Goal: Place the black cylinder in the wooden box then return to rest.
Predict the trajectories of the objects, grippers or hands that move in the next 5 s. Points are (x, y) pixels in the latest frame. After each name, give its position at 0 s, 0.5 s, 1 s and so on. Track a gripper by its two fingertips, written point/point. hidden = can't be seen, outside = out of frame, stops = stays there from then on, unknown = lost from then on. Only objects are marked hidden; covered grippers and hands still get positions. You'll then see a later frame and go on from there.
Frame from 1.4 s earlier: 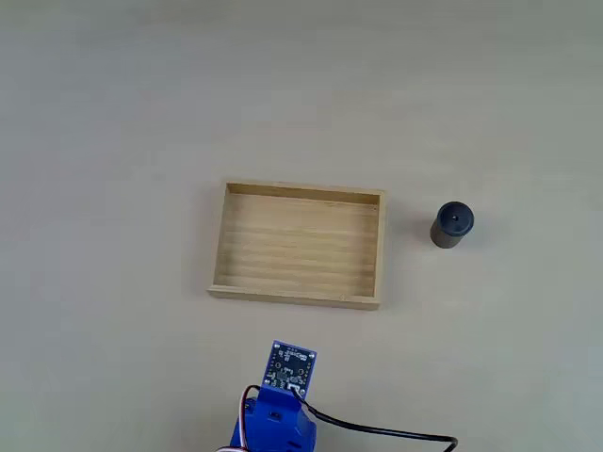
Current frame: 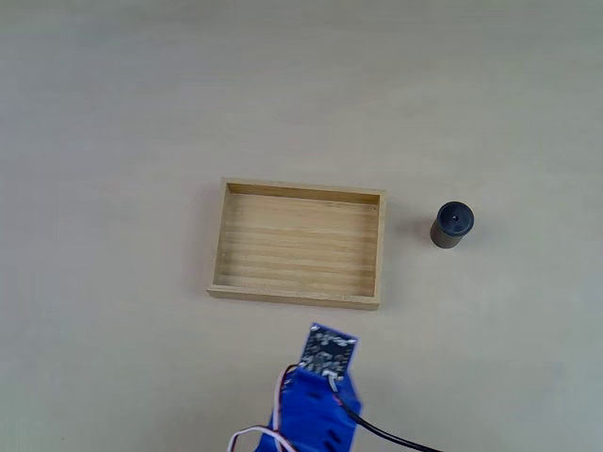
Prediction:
blue robot gripper: (328, 351)/(338, 355) (372, 305)/(390, 315) (415, 260)/(442, 275) (427, 242)/(461, 260) (431, 232)/(471, 251) (435, 222)/(479, 243) (436, 217)/(479, 236) (438, 212)/(478, 229) (438, 206)/(477, 222) (435, 198)/(473, 214) (421, 194)/(459, 210)

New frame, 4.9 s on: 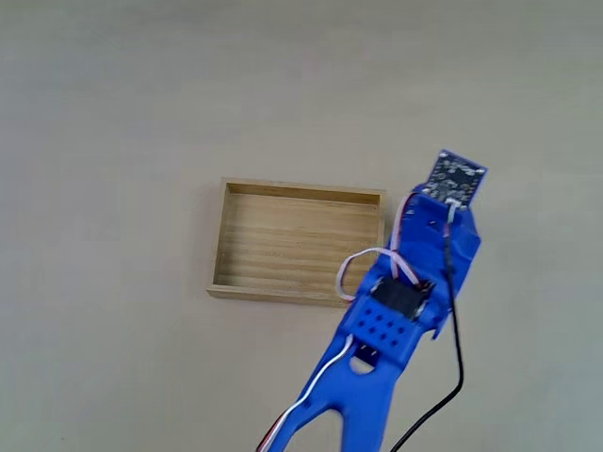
blue robot gripper: (432, 191)/(470, 207) (377, 208)/(416, 219) (321, 224)/(361, 231) (288, 231)/(330, 234) (289, 227)/(330, 229) (288, 227)/(330, 229) (279, 225)/(330, 228) (282, 219)/(343, 223) (276, 254)/(336, 264) (272, 318)/(320, 336) (286, 365)/(305, 371)

